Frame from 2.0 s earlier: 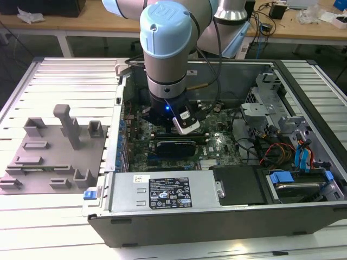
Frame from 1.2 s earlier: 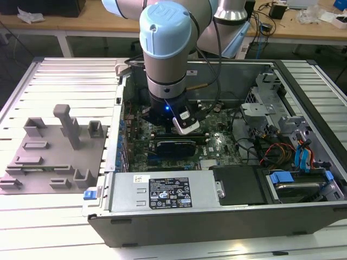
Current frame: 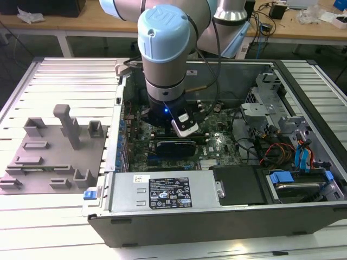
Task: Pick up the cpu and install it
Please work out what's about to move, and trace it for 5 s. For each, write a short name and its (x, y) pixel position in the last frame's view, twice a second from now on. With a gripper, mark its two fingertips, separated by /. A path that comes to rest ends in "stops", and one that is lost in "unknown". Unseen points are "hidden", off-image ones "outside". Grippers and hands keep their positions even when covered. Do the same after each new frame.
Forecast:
gripper: (168, 132)/(168, 132) (168, 132)/(167, 132) (168, 132)/(167, 132) (168, 132)/(167, 132) (168, 131)/(167, 131) (168, 129)/(167, 129) (168, 124)/(168, 124) (168, 118)/(168, 118) (173, 117)/(173, 117) (178, 118)/(178, 118) (178, 122)/(178, 122)

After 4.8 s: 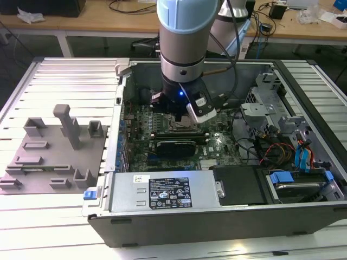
gripper: (178, 121)/(178, 121) (178, 123)/(178, 123) (177, 125)/(177, 125) (176, 126)/(176, 126) (175, 127)/(174, 127) (171, 130)/(171, 130) (169, 128)/(169, 128) (170, 130)/(170, 130) stops

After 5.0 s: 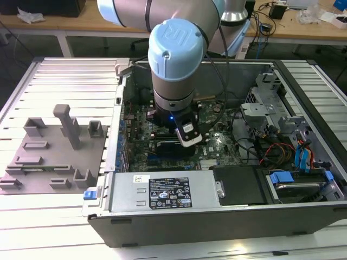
gripper: (172, 131)/(172, 131) (173, 131)/(172, 131) (173, 131)/(173, 131) (173, 130)/(172, 130) (172, 131)/(172, 131) (171, 131)/(171, 131) (170, 131)/(169, 131) (170, 125)/(170, 125) (171, 126)/(171, 126) (178, 128)/(178, 128) (184, 123)/(183, 123)

